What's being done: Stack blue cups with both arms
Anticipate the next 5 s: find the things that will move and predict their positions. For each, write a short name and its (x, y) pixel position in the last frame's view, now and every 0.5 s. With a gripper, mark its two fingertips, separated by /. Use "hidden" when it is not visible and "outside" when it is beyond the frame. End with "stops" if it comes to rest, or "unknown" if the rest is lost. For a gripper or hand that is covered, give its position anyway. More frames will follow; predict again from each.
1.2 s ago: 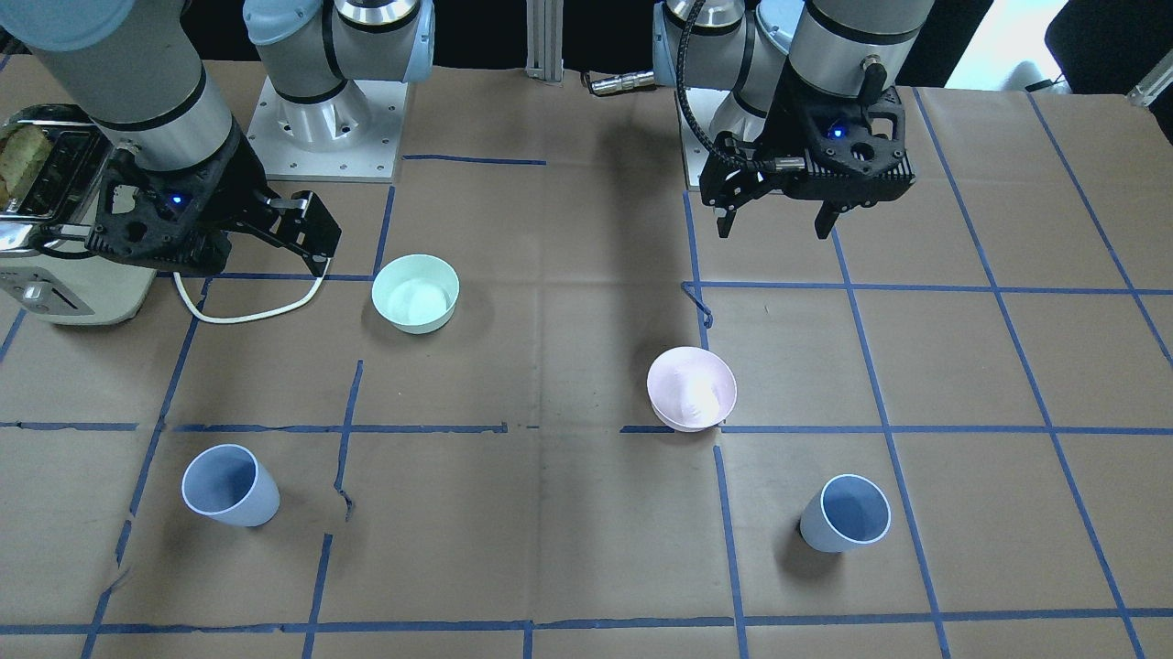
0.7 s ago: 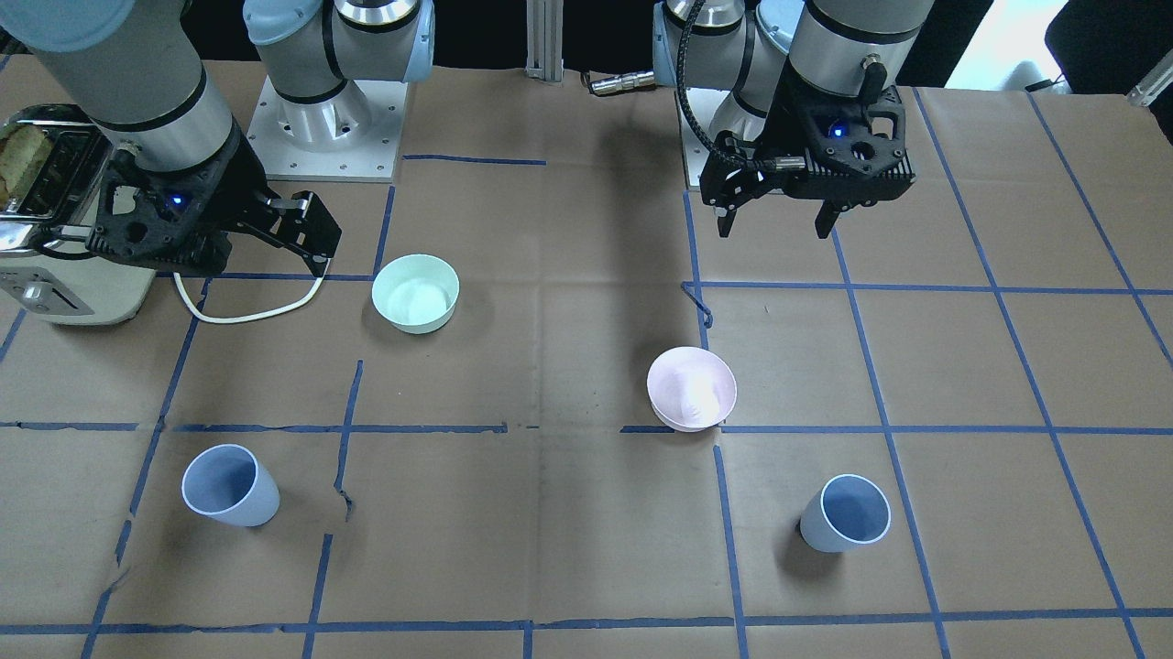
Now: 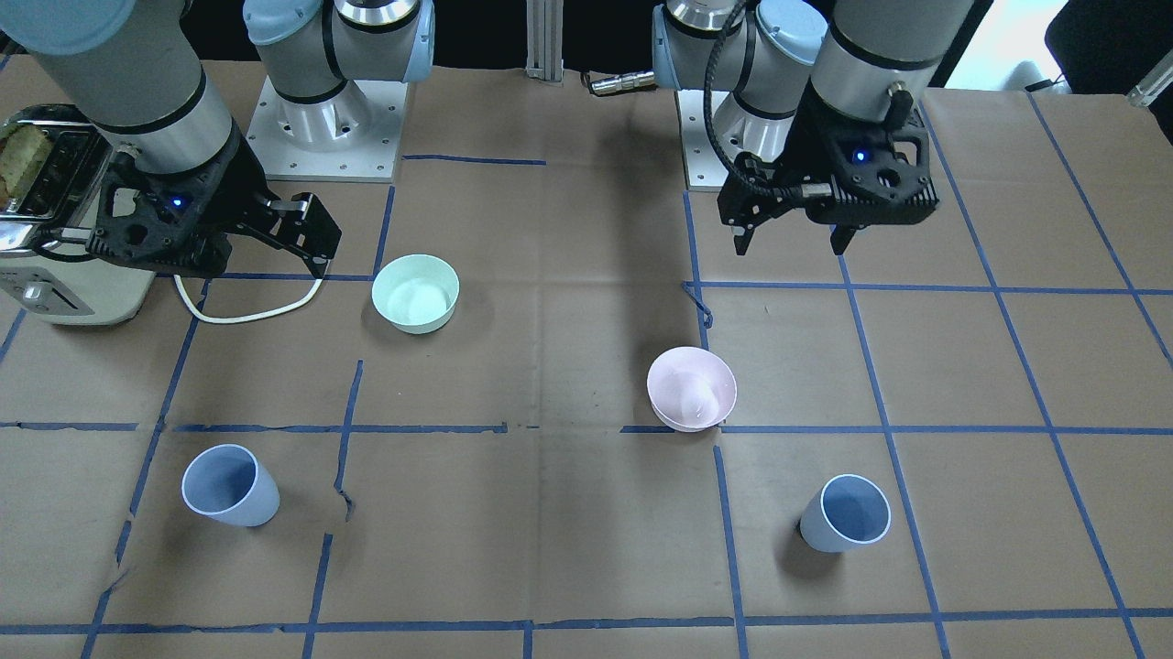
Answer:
blue cup: (231, 485) (231, 485) (231, 485) (231, 485) (231, 485) (231, 485) (231, 481) (228, 477) (203, 448) (174, 401) (217, 388)
blue cup: (845, 514) (845, 514) (845, 514) (845, 514) (843, 514) (841, 514) hidden (586, 525) (563, 518) (526, 505) (523, 503)
robot's left gripper: (834, 261)/(747, 262) (854, 365)/(770, 366) (860, 462)/(781, 462) (847, 498)/(772, 498) (840, 500)/(770, 501) (808, 508)/(797, 508) (778, 515)/(774, 515) (623, 524)/(619, 525) (513, 507)/(509, 507) (526, 484)/(484, 486) (608, 441)/(527, 445)
robot's right gripper: (320, 274)/(231, 261) (292, 302)/(202, 289) (181, 407)/(82, 401) (168, 487)/(72, 486) (190, 483)/(106, 481) (210, 481)/(132, 477) (220, 470)/(169, 469) (198, 473)/(193, 473) (174, 475)/(169, 475) (132, 392)/(126, 391) (140, 332)/(134, 332)

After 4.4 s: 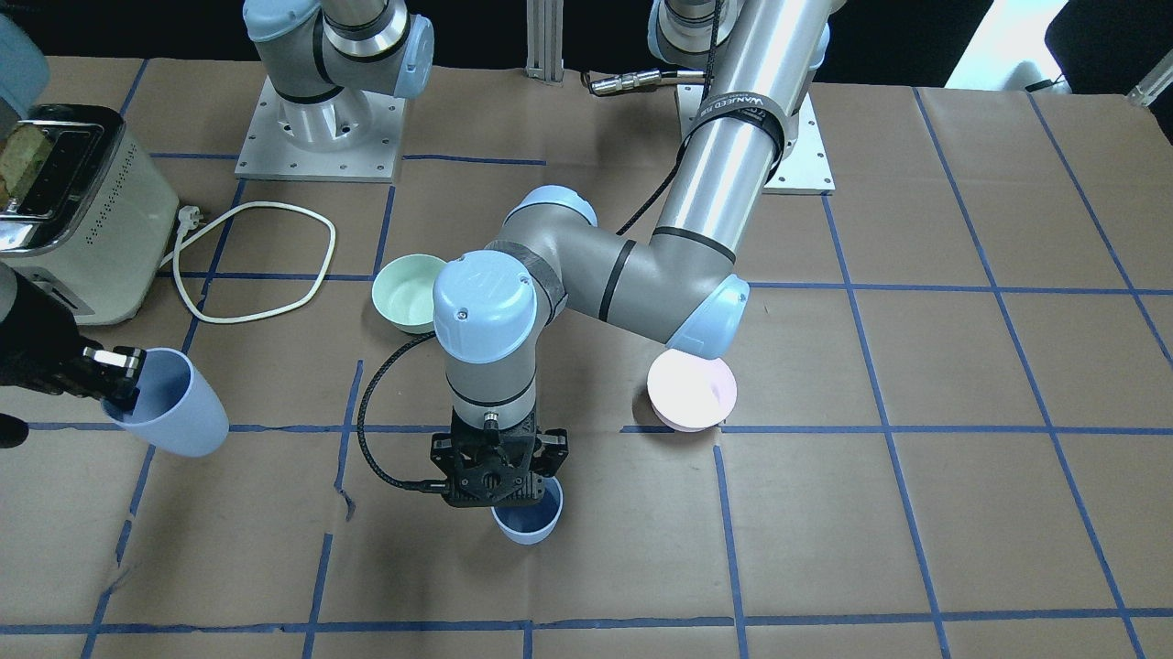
blue cup: (169, 403) (211, 389) (254, 376) (327, 388) (428, 422) (526, 456) (524, 472) (521, 479) stops
robot's left gripper: (521, 487)/(487, 489) (592, 451)/(513, 456) (733, 362)/(645, 362) (804, 262)/(715, 254) (807, 250)/(717, 245) (803, 242)/(714, 238) stops
robot's right gripper: (135, 407)/(129, 407) (136, 333)/(130, 333) (184, 340)/(178, 340) (328, 386)/(322, 385) (476, 407)/(470, 406) (492, 442)/(487, 440) (493, 459)/(487, 457) (502, 471)/(474, 463) (475, 462)/(392, 438) (376, 371)/(283, 356) (311, 288)/(220, 275)

